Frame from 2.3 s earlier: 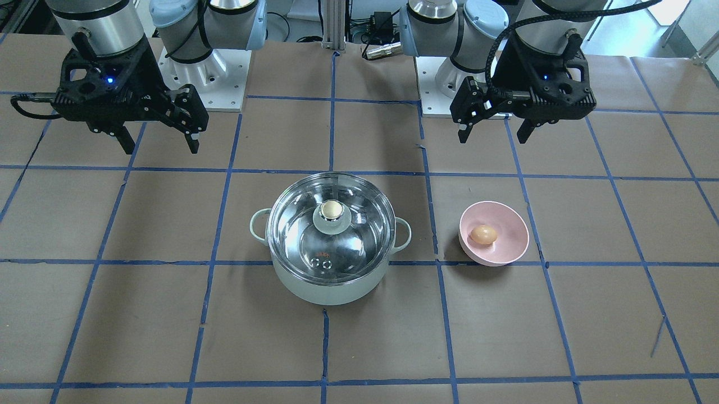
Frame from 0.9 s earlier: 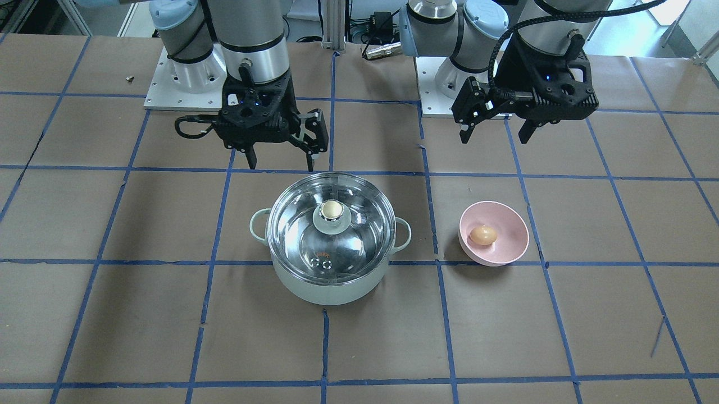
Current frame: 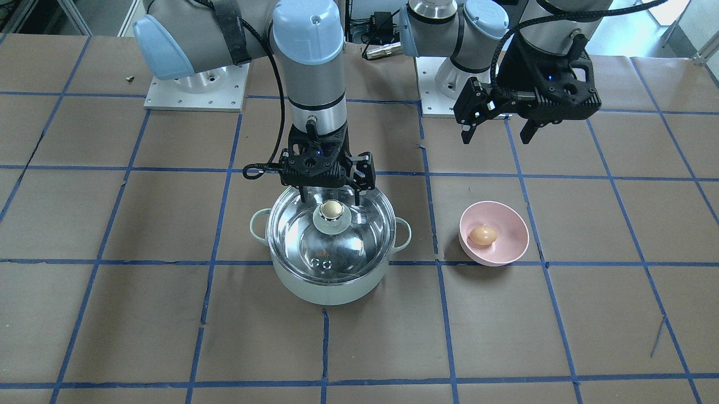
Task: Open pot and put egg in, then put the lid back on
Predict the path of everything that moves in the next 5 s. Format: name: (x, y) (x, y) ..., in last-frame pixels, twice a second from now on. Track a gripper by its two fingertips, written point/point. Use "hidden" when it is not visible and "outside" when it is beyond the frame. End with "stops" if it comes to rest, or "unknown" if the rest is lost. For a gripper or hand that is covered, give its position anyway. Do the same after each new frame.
glass pot lid: (331, 227) (331, 227) (331, 227) (332, 227) (302, 223) (250, 216) (200, 205) (164, 186) (172, 185) stops
robot's left gripper: (520, 141)/(467, 140) (520, 140)/(466, 140) (520, 142)/(467, 142) (517, 166)/(468, 168) (518, 202)/(475, 202) (520, 227)/(480, 226) (513, 235)/(474, 234) (510, 236)/(472, 235) stops
robot's right gripper: (355, 205)/(307, 202) (358, 211)/(310, 208) (355, 213)/(312, 210) (352, 214)/(315, 212) (342, 214)/(316, 213) (284, 204)/(256, 202) (205, 186)/(174, 185) (172, 167)/(141, 168) (179, 168)/(149, 169) stops

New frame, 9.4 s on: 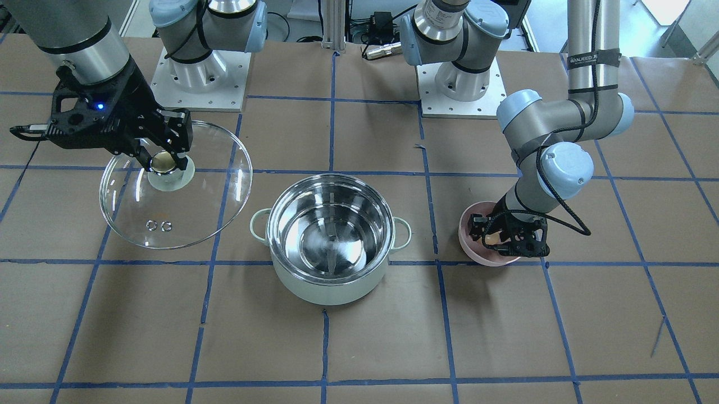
glass pot lid: (175, 185) (175, 185) (175, 185) (175, 185) (175, 185) (176, 185) (176, 185) (176, 185) (176, 185) (184, 183) (232, 191)
brown egg: (493, 237) (495, 235) (497, 228) (488, 214) (405, 226) (369, 232) (353, 235) (336, 239) stops
robot's left gripper: (499, 238)/(474, 237) (499, 238)/(475, 237) (503, 231)/(478, 230) (499, 215)/(471, 215) (424, 224)/(394, 226) (364, 231)/(335, 233) (351, 234)/(323, 235) (348, 235)/(320, 236) (348, 234)/(320, 234) (361, 219)/(318, 218) (419, 172)/(369, 169)
robot's right gripper: (182, 168)/(152, 169) (182, 167)/(152, 169) (182, 167)/(152, 169) (182, 167)/(152, 168) (182, 167)/(153, 169) (182, 168)/(153, 169) (183, 168)/(153, 169) (183, 168)/(153, 169) (183, 167)/(153, 169) (184, 166)/(154, 167) (247, 166)/(217, 167)

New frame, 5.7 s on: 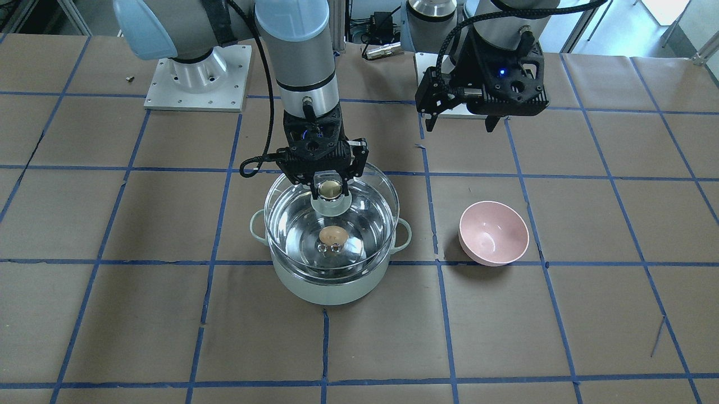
robot's right gripper: (343, 194)/(316, 197) (345, 196)/(319, 199) (344, 198)/(319, 201) (346, 200)/(321, 204) (346, 202)/(321, 206) (345, 203)/(320, 207) (346, 207)/(320, 212) (344, 208)/(318, 213) (343, 207)/(318, 213) (343, 207)/(317, 213) (352, 202)/(304, 211)

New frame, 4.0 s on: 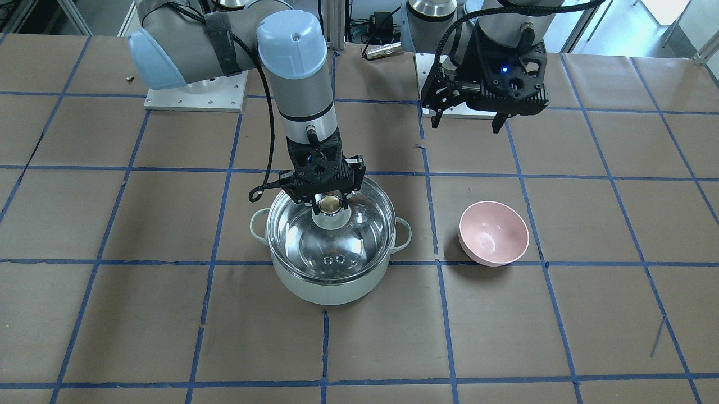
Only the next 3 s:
robot's right gripper: (343, 207)/(318, 213) (343, 207)/(317, 213) (352, 202)/(304, 211) (284, 201)/(228, 206) (214, 172)/(154, 170) (202, 162)/(141, 159) (187, 163)/(126, 160)

